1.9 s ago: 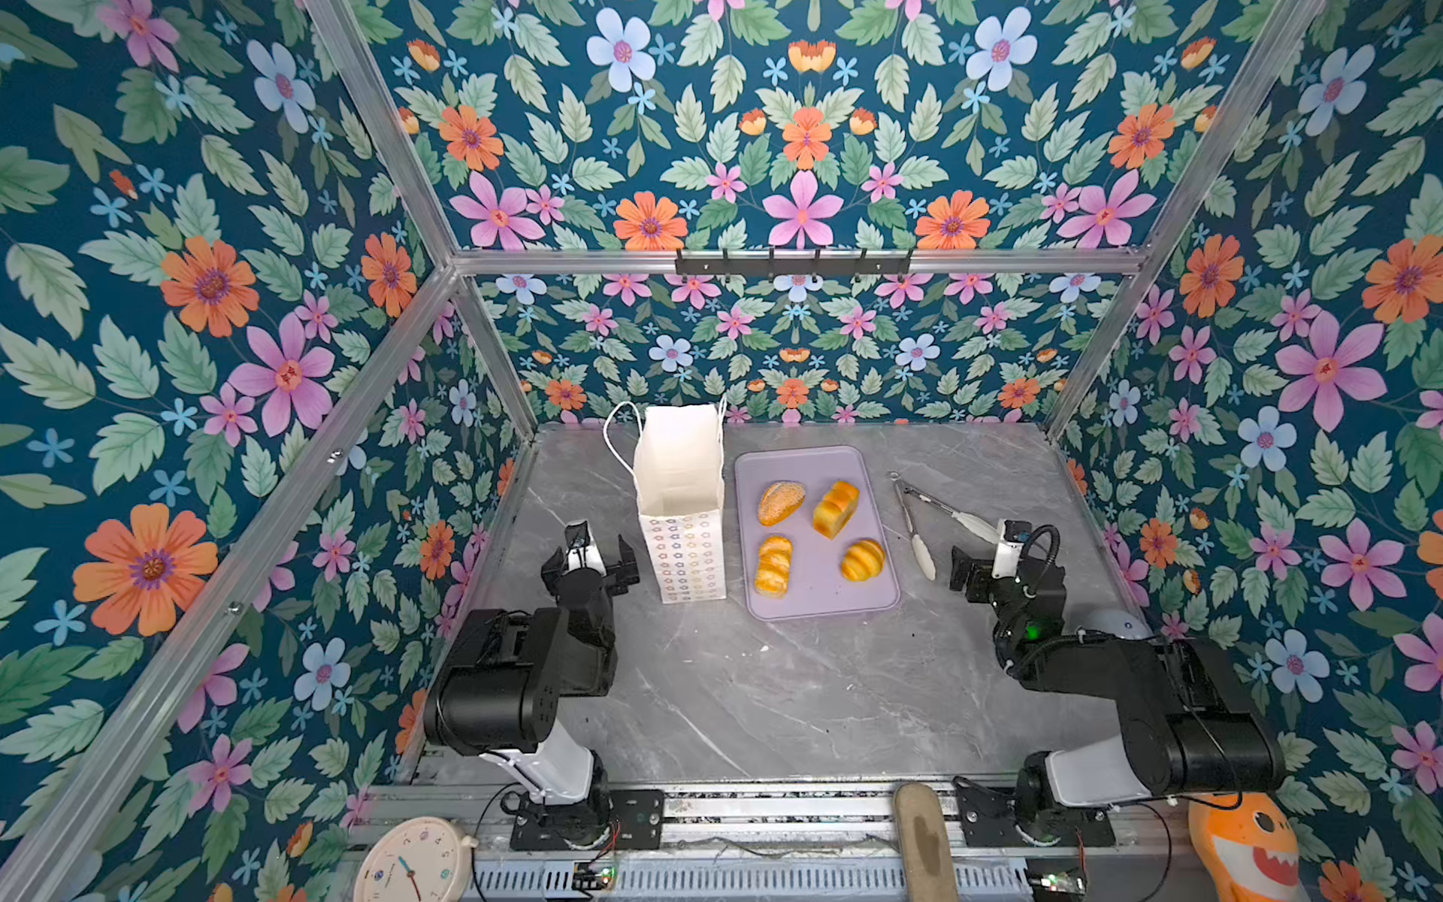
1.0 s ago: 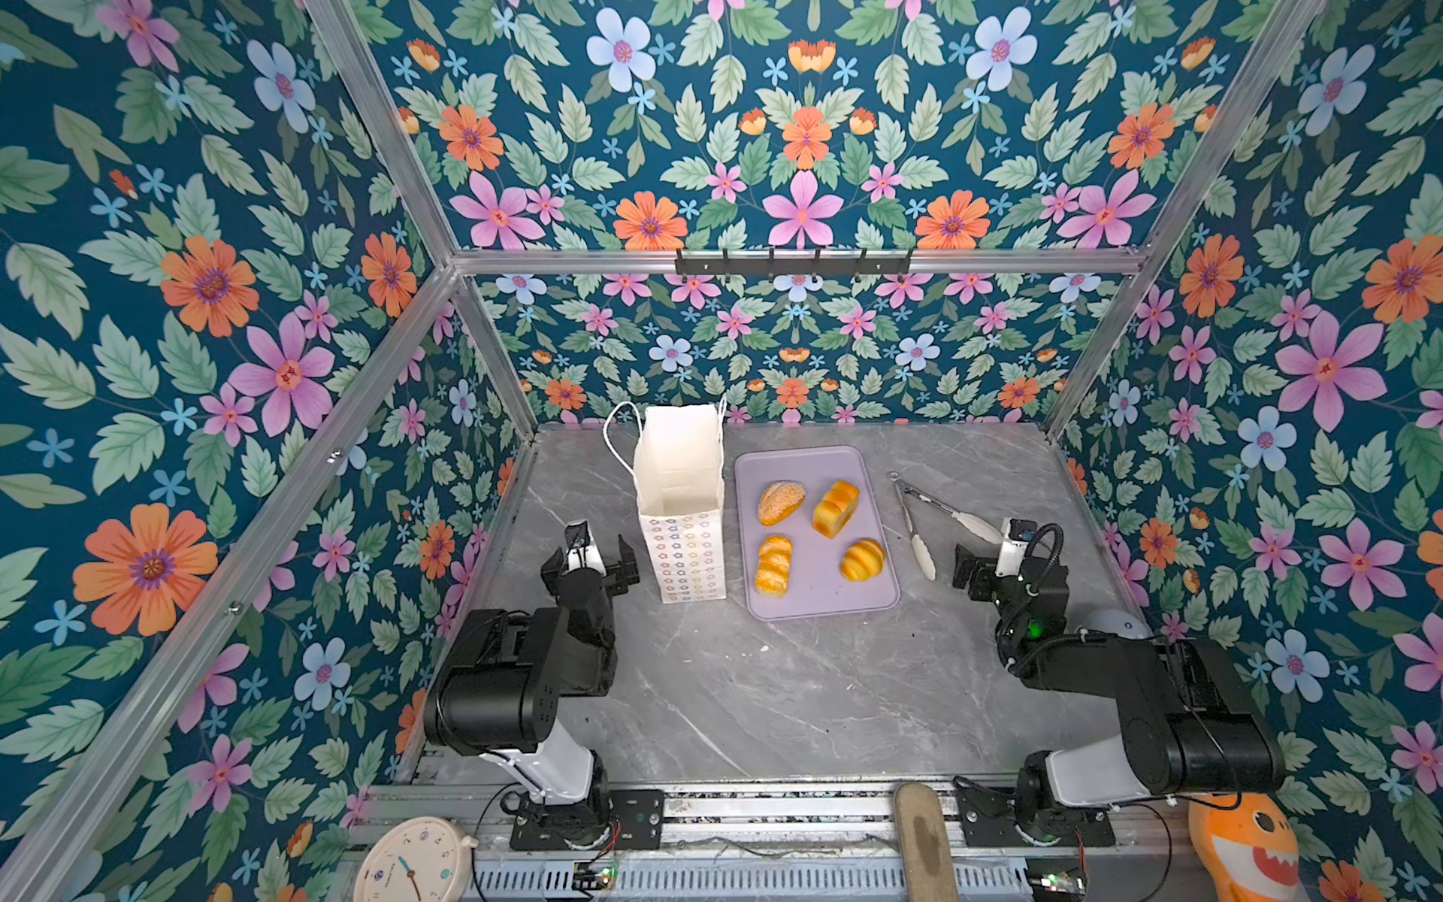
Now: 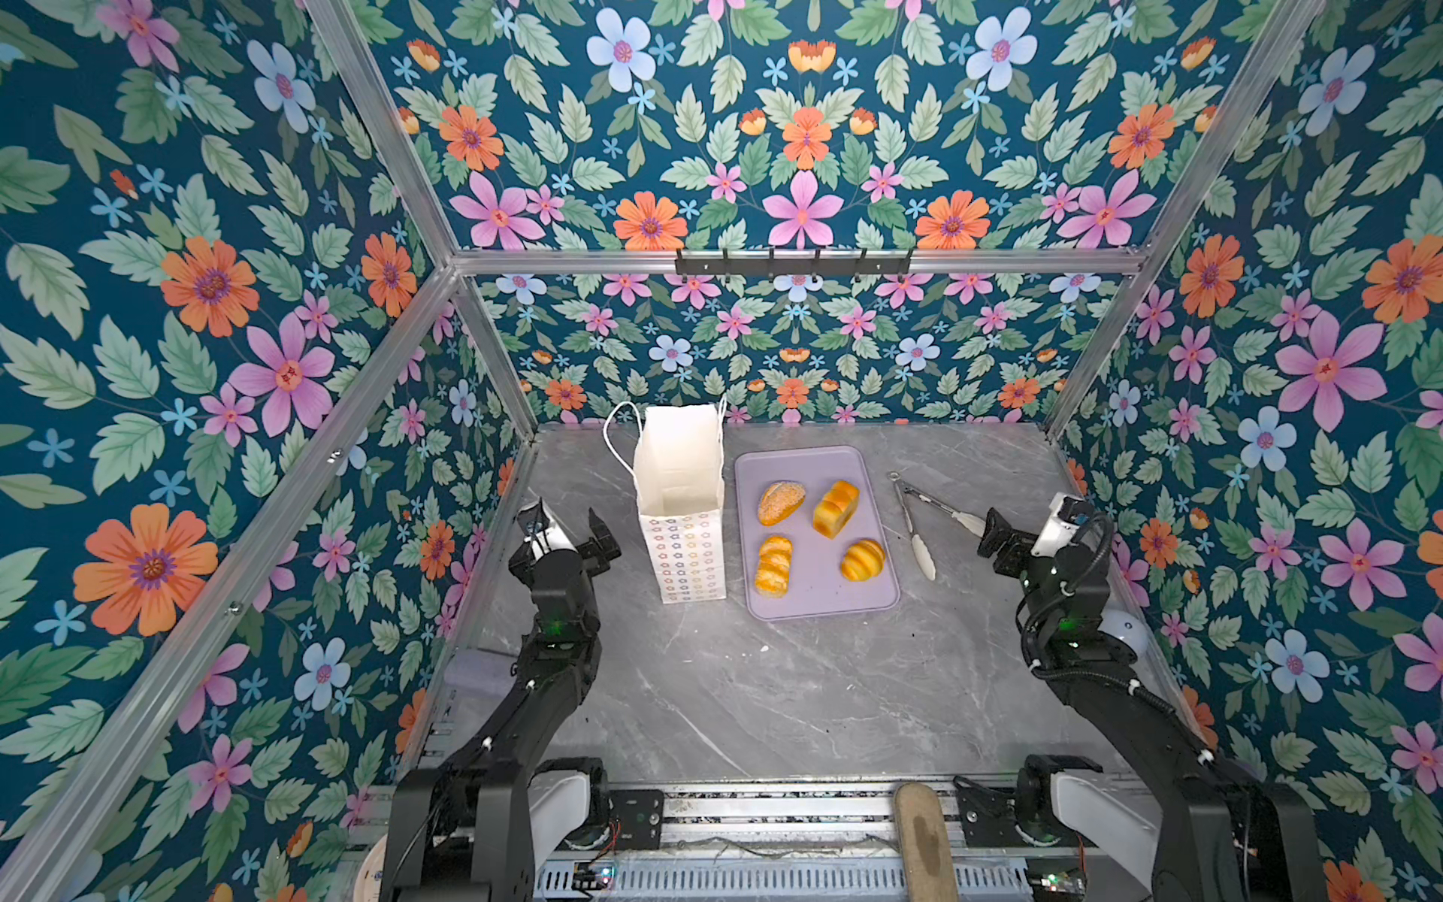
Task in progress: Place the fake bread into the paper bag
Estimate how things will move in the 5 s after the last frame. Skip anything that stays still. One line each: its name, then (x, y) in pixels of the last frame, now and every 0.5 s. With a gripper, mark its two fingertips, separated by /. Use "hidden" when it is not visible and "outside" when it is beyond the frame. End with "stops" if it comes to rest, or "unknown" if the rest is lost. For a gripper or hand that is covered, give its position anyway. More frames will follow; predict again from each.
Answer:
metal tongs with white tips: (933, 521) (933, 521) (933, 521) (933, 521) (933, 521) (933, 521) (933, 521) (927, 516) (934, 496) (919, 466) (895, 452)
left gripper: (530, 516)/(591, 507) (514, 498)/(582, 487) (600, 483)/(661, 478) (720, 485)/(774, 506) (793, 498)/(847, 528) (816, 493)/(868, 525) (822, 492)/(874, 523) (821, 493)/(873, 525) (819, 496)/(871, 525) (818, 484)/(870, 514) (833, 473)/(880, 502)
right gripper: (992, 507)/(1055, 516) (976, 474)/(1044, 485) (945, 465)/(999, 460) (934, 482)/(967, 463) (926, 497)/(950, 477) (924, 506)/(947, 488) (930, 507)/(943, 495) (931, 507)/(939, 499) (941, 483)/(948, 476) (928, 453)/(935, 446) (905, 437)/(911, 425)

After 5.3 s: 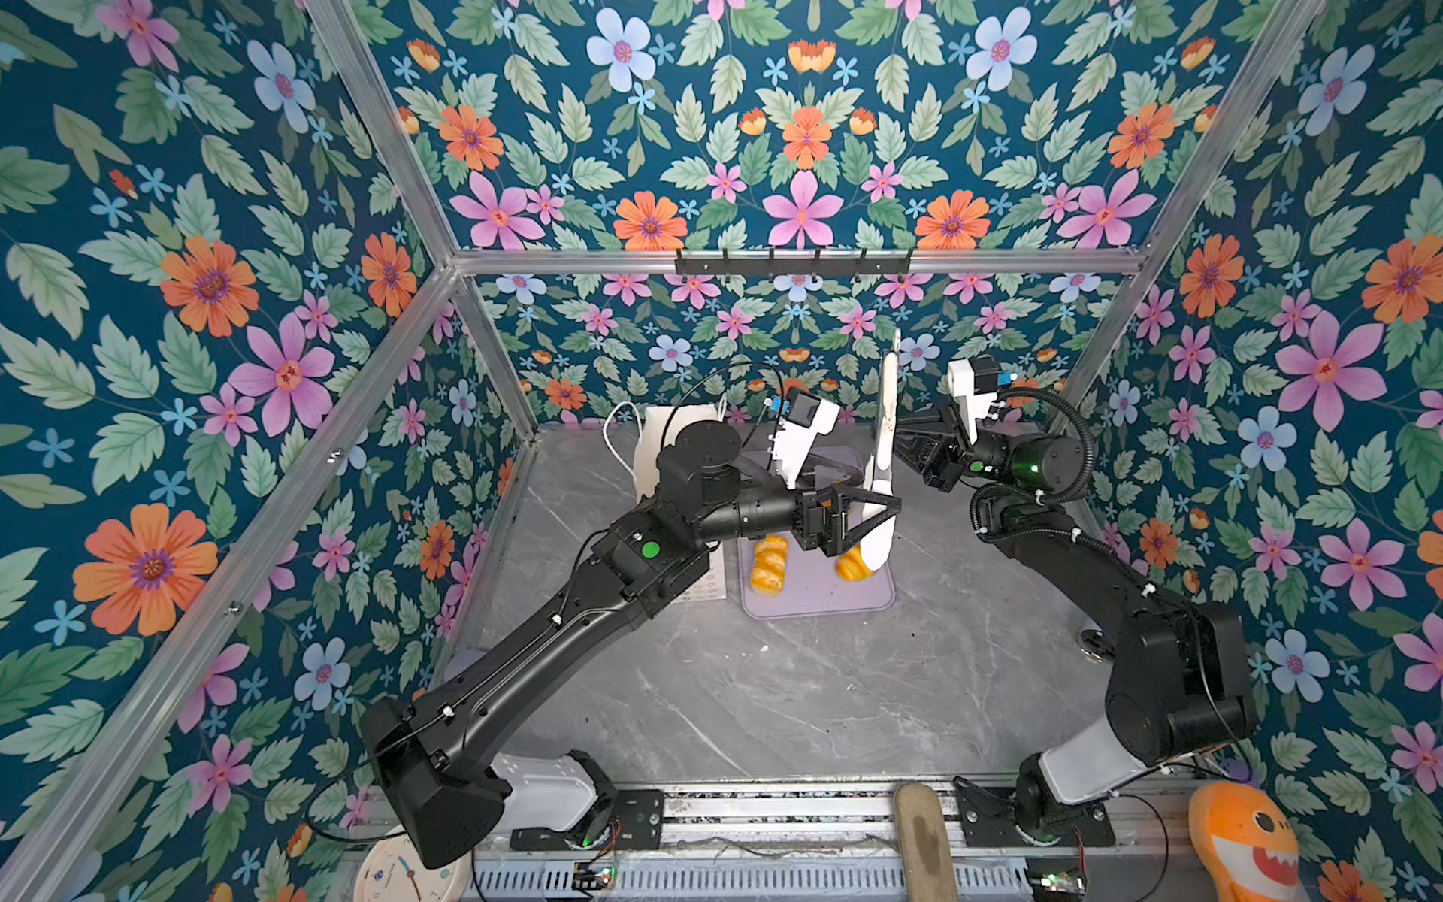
metal tongs with white tips: (882, 467) (877, 488) (874, 494) (856, 503) (841, 524) (838, 544) (843, 553) (848, 555) stops
left gripper: (861, 471)/(900, 501) (864, 476)/(895, 499) (868, 483)/(889, 496) (859, 503)/(873, 511) (845, 533)/(855, 541) (838, 559)/(847, 568) (843, 567)/(852, 576) (849, 569)/(858, 578) stops
right gripper: (888, 440)/(893, 424) (882, 454)/(887, 436) (883, 474)/(893, 438) (897, 500)/(903, 442) (901, 534)/(903, 467) (891, 564)/(896, 494) (878, 565)/(884, 494) (872, 566)/(878, 495) stops

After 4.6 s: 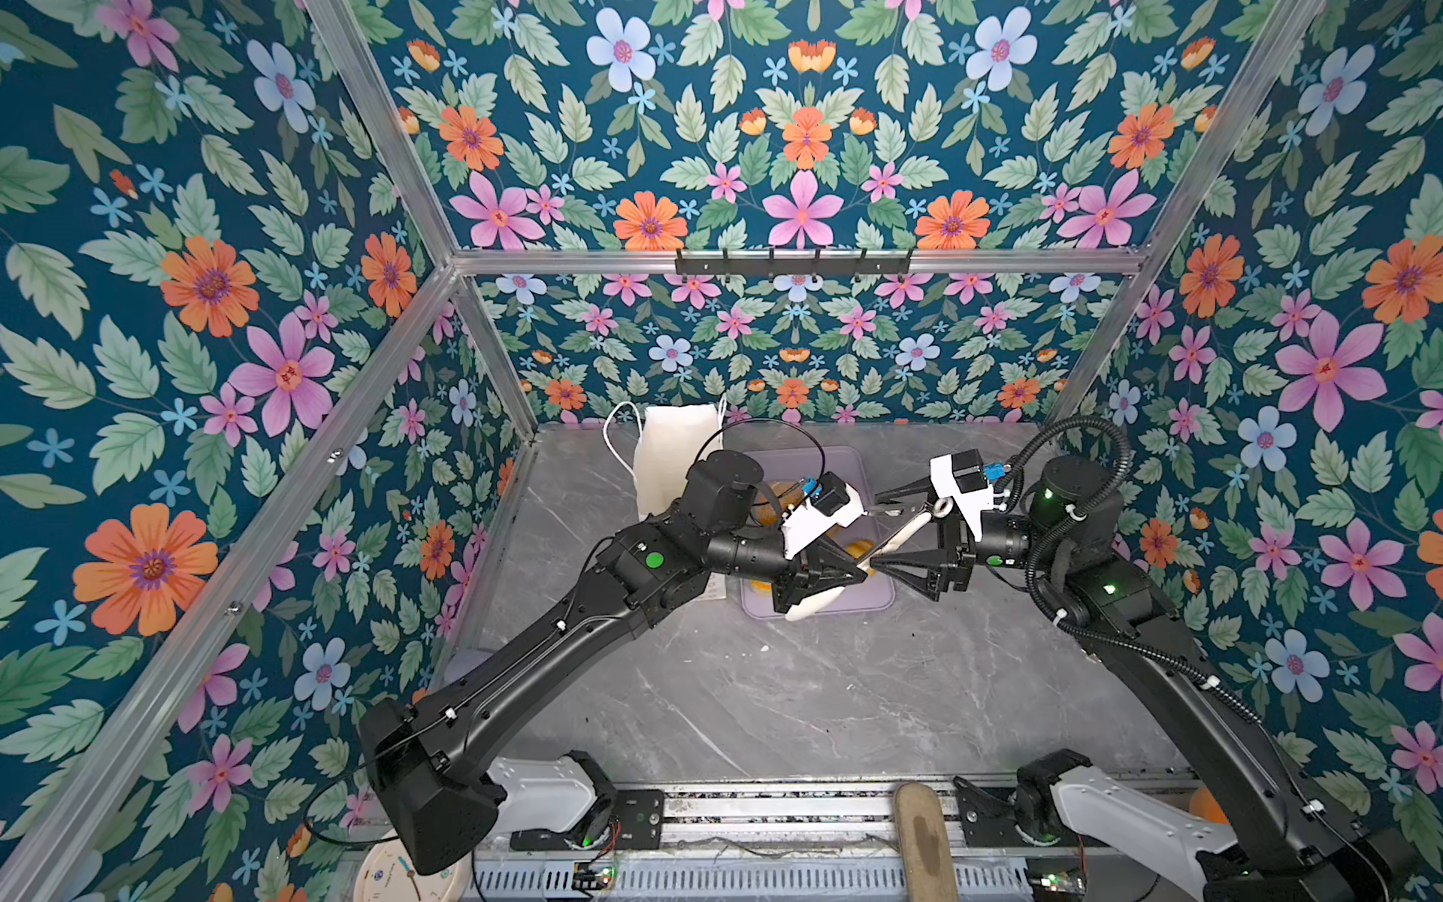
right gripper: (868, 561)/(873, 496) (866, 559)/(870, 498) (866, 557)/(870, 498) (868, 555)/(870, 503) (870, 550)/(868, 525) stops

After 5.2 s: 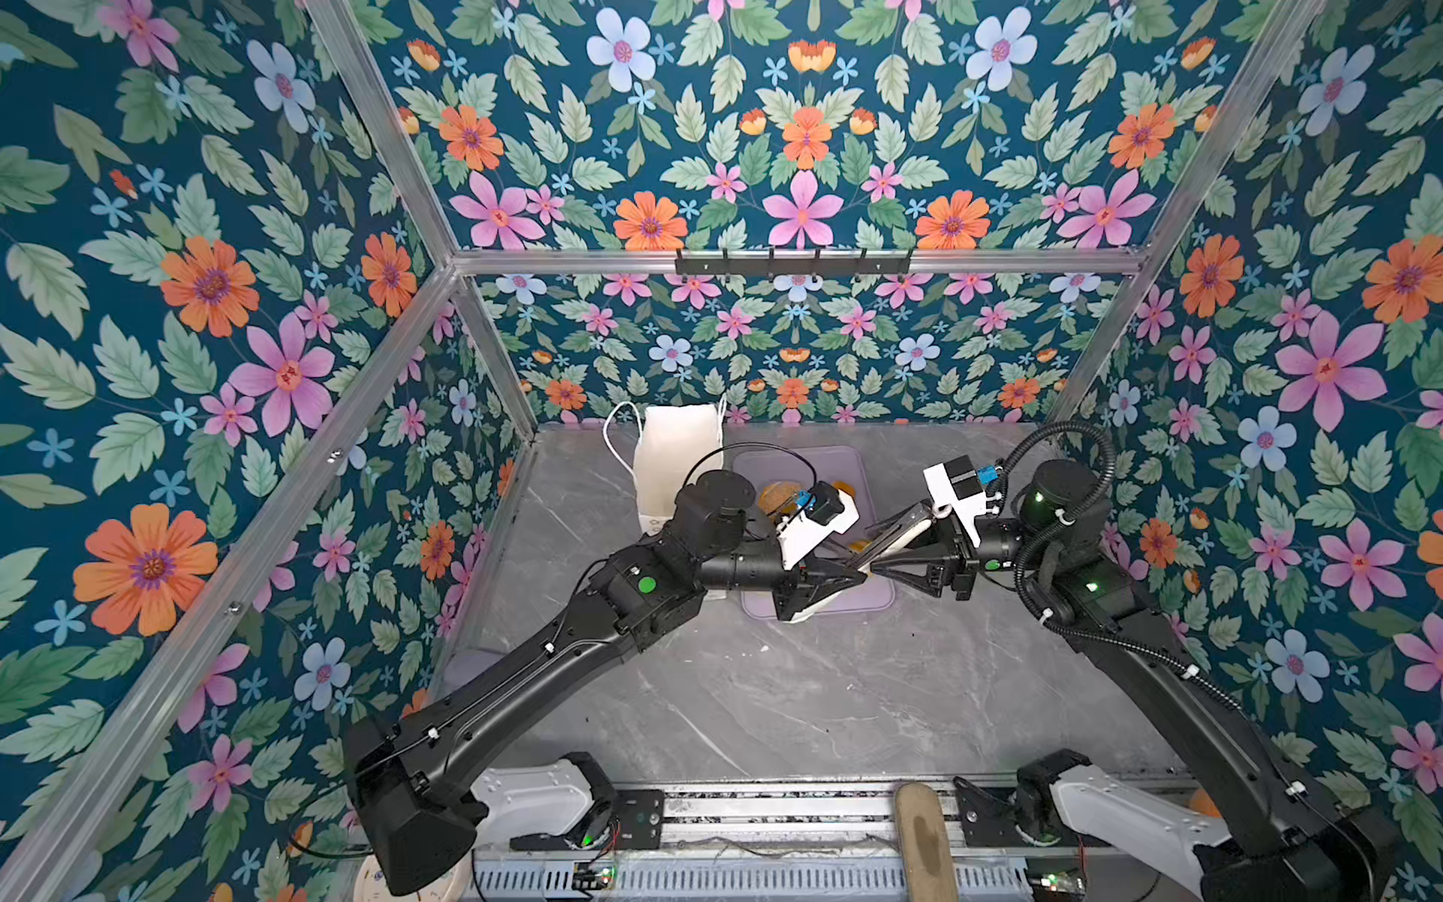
metal tongs with white tips: (859, 557) (859, 564) (860, 564) (857, 563) (859, 544) (863, 519) (861, 519) (860, 519) (860, 518) (865, 513) (873, 508)
left gripper: (859, 566)/(868, 577) (861, 566)/(870, 582) (856, 563)/(869, 580) (828, 534)/(854, 563) (738, 466)/(771, 486) (656, 444)/(680, 437) (649, 453)/(671, 449) (642, 463)/(662, 460) (638, 472)/(656, 471) stops
right gripper: (868, 566)/(866, 534) (870, 564)/(868, 543) (871, 570)/(869, 541) (866, 559)/(866, 543) (866, 537)/(868, 522) (865, 516)/(872, 503) (864, 516)/(871, 503) (862, 516)/(871, 503) (862, 515)/(871, 502) (865, 510)/(876, 498) (871, 503)/(886, 495)

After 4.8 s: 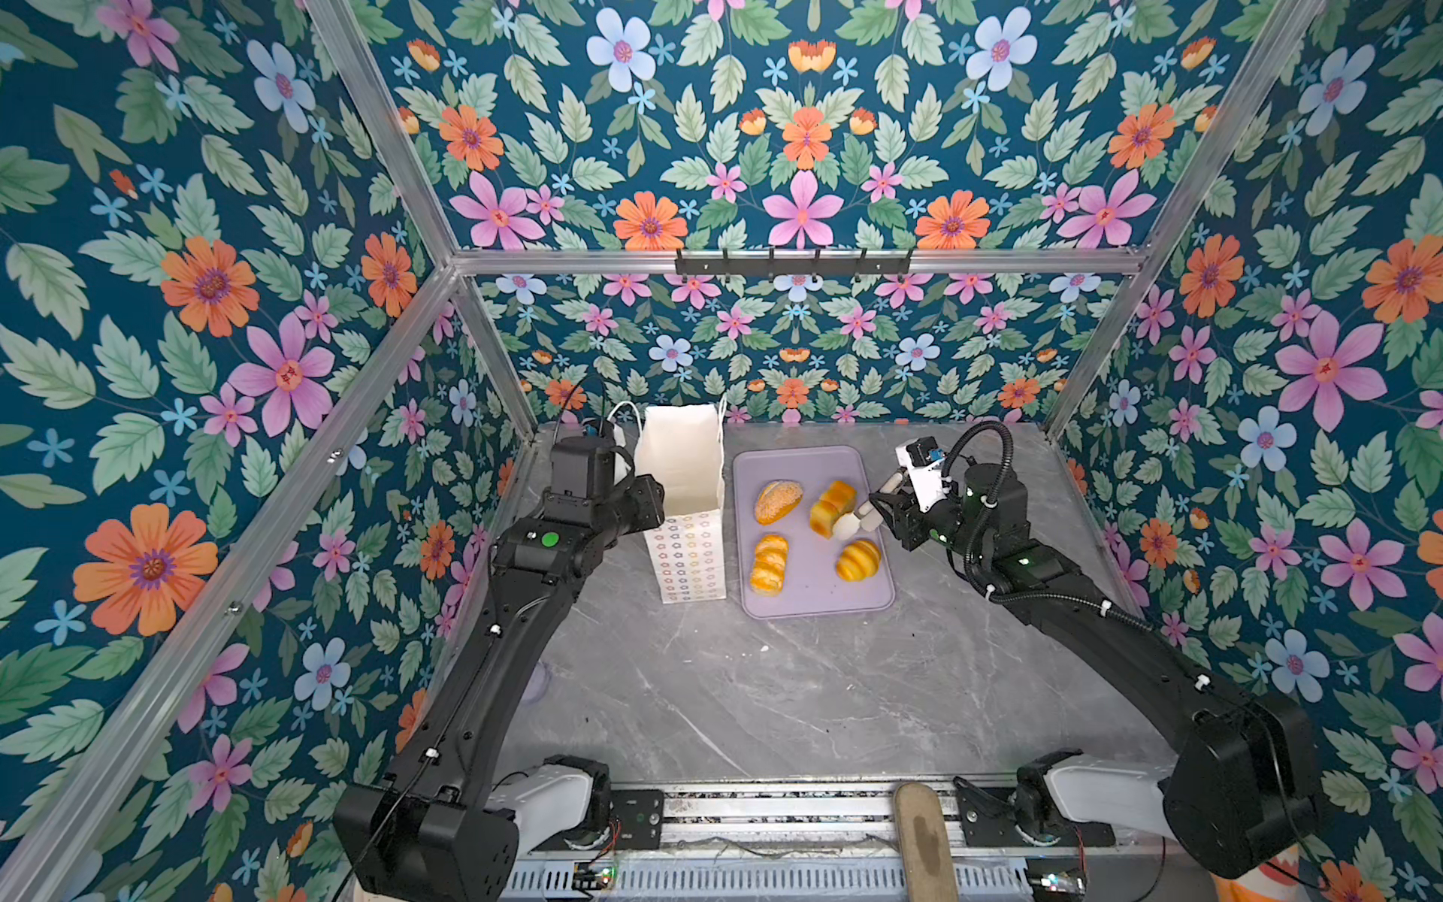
metal tongs with white tips: (870, 507) (878, 510) (883, 514) (880, 522) (879, 530) (877, 532) (875, 534) (877, 530) (868, 483) (850, 442) (778, 416)
round striped fake bread: (857, 559) (857, 559) (857, 559) (857, 559) (857, 559) (857, 559) (857, 559) (857, 555) (834, 496) (791, 460) (712, 440)
right gripper: (868, 503)/(882, 494) (874, 503)/(892, 496) (879, 505)/(900, 500) (879, 513)/(900, 509) (877, 521)/(897, 516) (875, 523)/(893, 519) (873, 525)/(888, 521) (873, 521)/(888, 516) (868, 476)/(882, 469) (857, 437)/(870, 431) (791, 408)/(805, 401)

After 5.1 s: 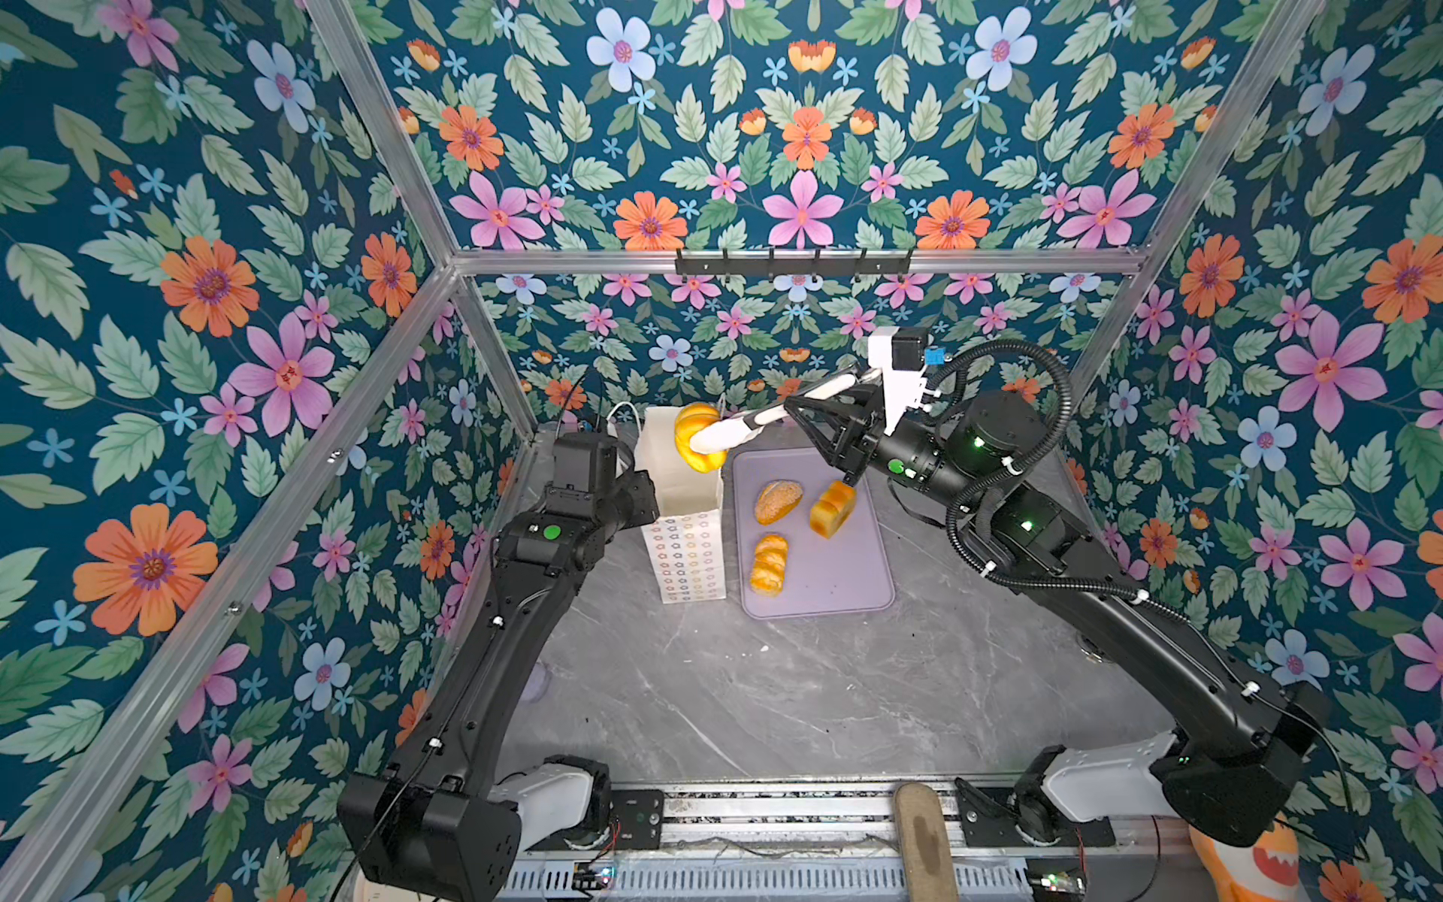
metal tongs with white tips: (769, 413) (729, 413) (696, 425) (688, 440) (684, 447) (683, 455) (685, 464) (685, 466) (681, 459) (691, 437) (749, 417)
round striped fake bread: (701, 437) (678, 445) (665, 459) (673, 470) (676, 478) (678, 487) (682, 493) (683, 498) hidden hidden hidden
right gripper: (782, 404)/(796, 397) (730, 408)/(744, 401) (688, 420)/(703, 416) (682, 431)/(695, 426) (678, 438)/(691, 433) (675, 450)/(688, 443) (674, 463)/(689, 456) (671, 470)/(692, 457) (668, 460)/(688, 447) (681, 430)/(699, 421) (747, 411)/(765, 402)

